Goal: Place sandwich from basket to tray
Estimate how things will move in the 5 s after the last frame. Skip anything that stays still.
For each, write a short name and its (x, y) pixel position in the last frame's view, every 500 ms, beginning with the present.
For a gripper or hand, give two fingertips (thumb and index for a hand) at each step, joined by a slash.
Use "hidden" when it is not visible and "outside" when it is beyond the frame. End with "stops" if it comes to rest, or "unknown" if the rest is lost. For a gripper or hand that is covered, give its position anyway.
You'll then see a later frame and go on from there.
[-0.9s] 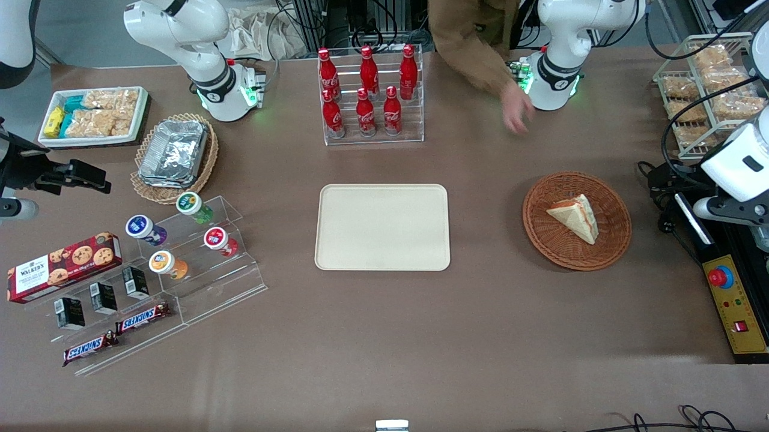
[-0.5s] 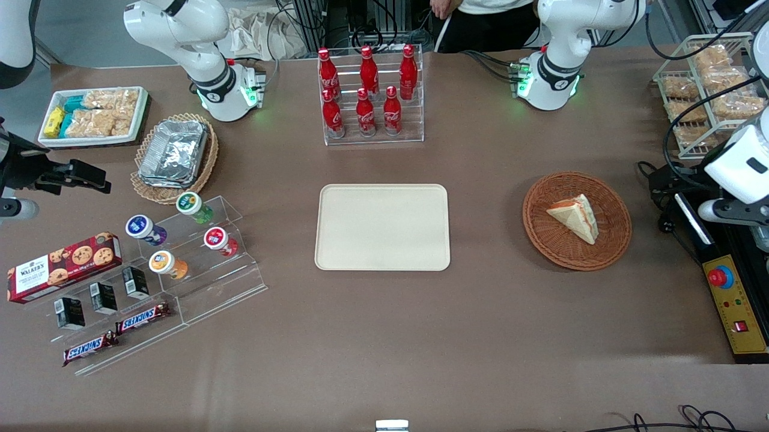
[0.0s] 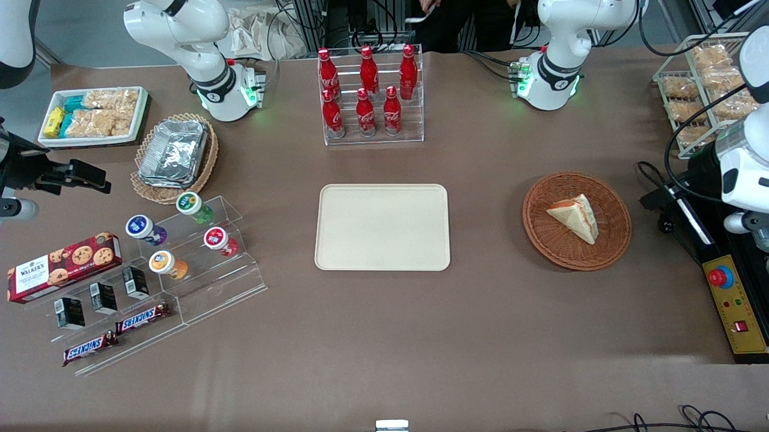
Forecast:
triangular sandwich: (576, 217) (576, 217) (576, 217) (576, 217) (575, 217) (575, 218) (574, 218) (578, 207) (565, 193) (491, 206) (441, 229)
human hand: (431, 4)/(425, 11) outside outside outside outside outside (305, 14)/(302, 22) (314, 10)/(310, 17) (310, 16)/(305, 25) outside (386, 6)/(381, 14)
gripper: (645, 206)/(683, 184) (620, 209)/(638, 182) (598, 212)/(613, 187) (588, 214)/(601, 190) (581, 216)/(594, 193) (574, 217)/(585, 199) (568, 215)/(574, 207) (582, 198)/(588, 195) (567, 170)/(577, 168) (482, 183)/(491, 183) (436, 212)/(444, 212)

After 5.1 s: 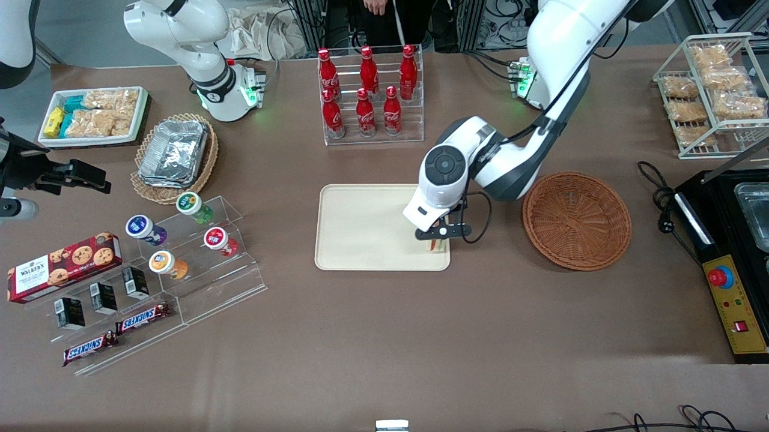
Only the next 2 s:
human hand: (386, 6)/(381, 14) (432, 19)/(426, 28) (449, 40)/(442, 49) (465, 19)/(459, 27) outside
gripper: (434, 214)/(441, 214) (432, 222)/(440, 221) (420, 226)/(449, 220) (438, 234)/(473, 221) (536, 188)/(581, 177)

